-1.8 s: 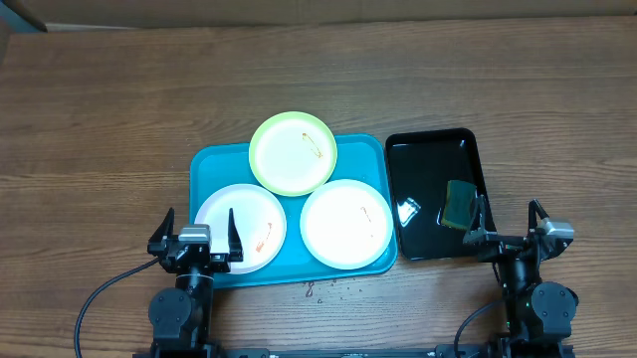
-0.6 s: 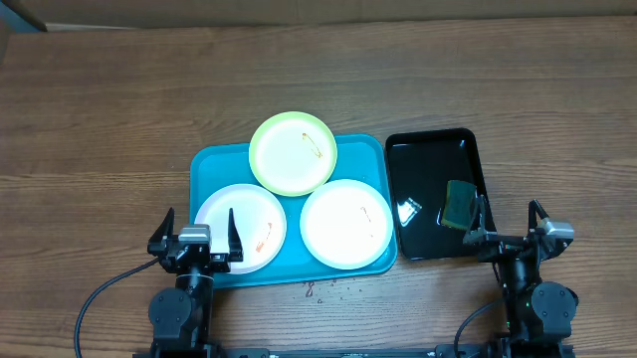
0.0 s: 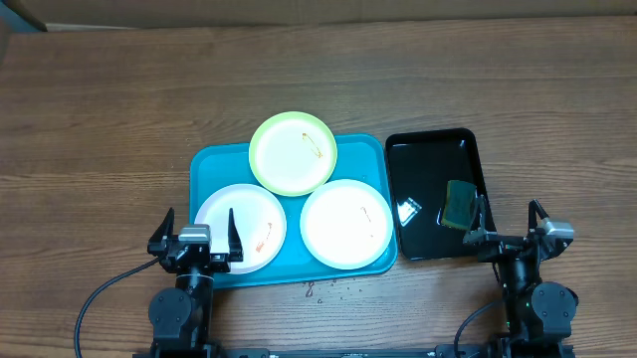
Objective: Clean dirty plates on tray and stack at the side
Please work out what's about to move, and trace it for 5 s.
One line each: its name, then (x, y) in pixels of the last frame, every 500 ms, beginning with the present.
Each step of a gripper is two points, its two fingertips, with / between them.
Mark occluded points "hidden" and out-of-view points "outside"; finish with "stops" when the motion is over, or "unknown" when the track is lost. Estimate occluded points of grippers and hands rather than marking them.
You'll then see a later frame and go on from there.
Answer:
robot's left gripper: (175, 210)/(229, 210) (175, 210)/(229, 210) (175, 210)/(230, 210) (175, 210)/(229, 210) (176, 205)/(232, 209) (169, 171)/(235, 194) (200, 179)/(254, 187) (216, 173)/(264, 174) (214, 163)/(263, 164) (213, 159)/(262, 156) (218, 147)/(256, 141)

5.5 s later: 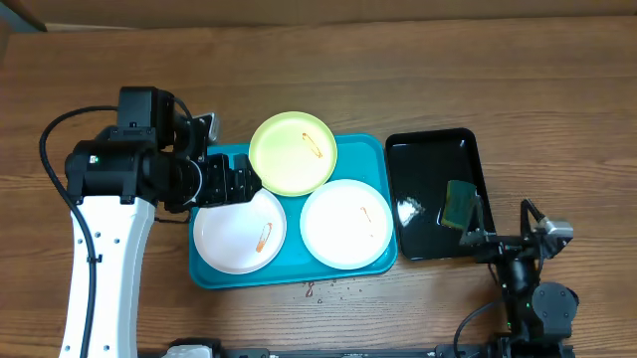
robot's left gripper: (215, 192)/(260, 184) (259, 199)/(296, 200) (314, 234)/(349, 236) (299, 247)/(345, 245) (273, 206)/(320, 201) (280, 234)/(325, 234) (281, 232)/(331, 232) stops
robot's right gripper: (475, 198)/(521, 200) (472, 206)/(513, 213) (454, 210)/(500, 217) (464, 205)/(499, 219) (448, 204)/(488, 219) (443, 208)/(491, 225) stops

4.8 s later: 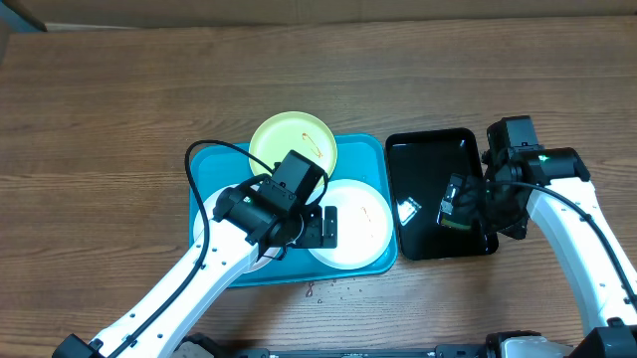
robot's left gripper: (281, 232)/(331, 231) (284, 228)/(334, 227) (284, 227)/(334, 226) (286, 220)/(335, 218) (288, 224)/(325, 219) (301, 225)/(319, 222) (287, 223)/(314, 220) (296, 226)/(326, 224) (294, 230)/(320, 226) (304, 229)/(309, 228) (304, 228)/(309, 228)
robot's right gripper: (443, 208)/(491, 225) (443, 208)/(491, 225) (443, 208)/(491, 225) (443, 207)/(491, 224) (442, 196)/(489, 213) (431, 176)/(474, 194) (420, 188)/(462, 203) (427, 200)/(468, 216) (432, 191)/(477, 209) (443, 199)/(468, 209) (438, 205)/(477, 220)

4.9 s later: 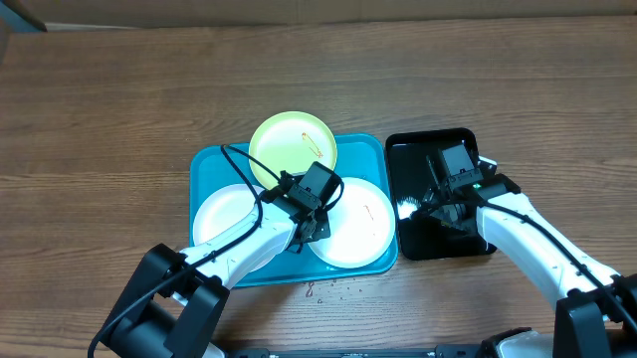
green and yellow sponge: (458, 207) (450, 212) (443, 213) (443, 213) (439, 210) (438, 212) (439, 214) (447, 208) (449, 207) (434, 208) (411, 209)
robot's right gripper: (437, 202)/(478, 218) (441, 218)/(460, 226) (433, 218)/(455, 222) (424, 190)/(462, 197) (429, 195)/(452, 200) (422, 200)/(462, 208) (443, 220)/(444, 220) (453, 206)/(454, 206) (452, 209)/(452, 209) (451, 209)/(451, 209) (386, 212)/(387, 212)

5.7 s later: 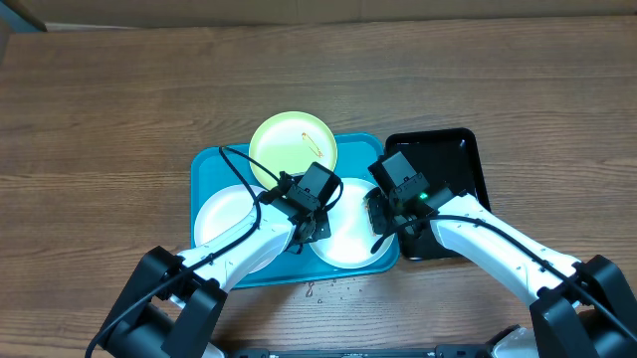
white plate: (350, 223) (350, 222) (350, 222) (348, 221) (348, 221) (348, 221) (348, 222) (348, 223) (346, 222) (329, 213) (304, 196)
green and yellow sponge: (379, 211) (371, 213) (374, 216) (370, 214) (366, 216) (365, 216) (366, 214) (385, 202) (418, 187) (456, 187) (455, 196)
robot's left gripper: (307, 228)/(307, 228) (308, 228)/(308, 228) (308, 228)/(308, 228) (306, 227)/(306, 227) (306, 227)/(306, 227) (306, 227)/(306, 227) (307, 228)/(307, 228) (307, 228)/(307, 228) (304, 233)/(304, 233) (287, 217)/(287, 217) (263, 192)/(263, 192)
robot's right gripper: (385, 213)/(385, 213) (376, 216)/(376, 216) (379, 214)/(379, 213) (375, 216)/(375, 216) (365, 221)/(365, 221) (345, 227)/(345, 227) (359, 215)/(359, 215) (369, 219)/(369, 219) (435, 187)/(435, 187) (454, 189)/(456, 191) (437, 184)/(480, 201)

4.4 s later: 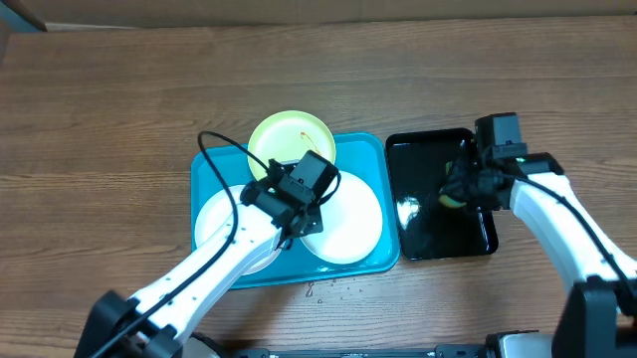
white plate: (336, 217) (299, 199) (326, 186) (332, 187) (332, 184) (333, 183) (328, 180) (316, 174) (303, 167) (264, 162) (186, 161)
robot's left gripper: (294, 219)/(294, 219) (262, 196)/(262, 196) (291, 187)/(292, 187) (306, 185)/(306, 185) (306, 183)/(307, 183) (307, 183)/(307, 183) (308, 183)/(308, 183) (294, 176)/(294, 176) (298, 180)/(298, 180) (195, 144)/(195, 144) (88, 177)/(88, 177)
robot's right gripper: (455, 187)/(457, 188) (437, 184)/(479, 200) stops

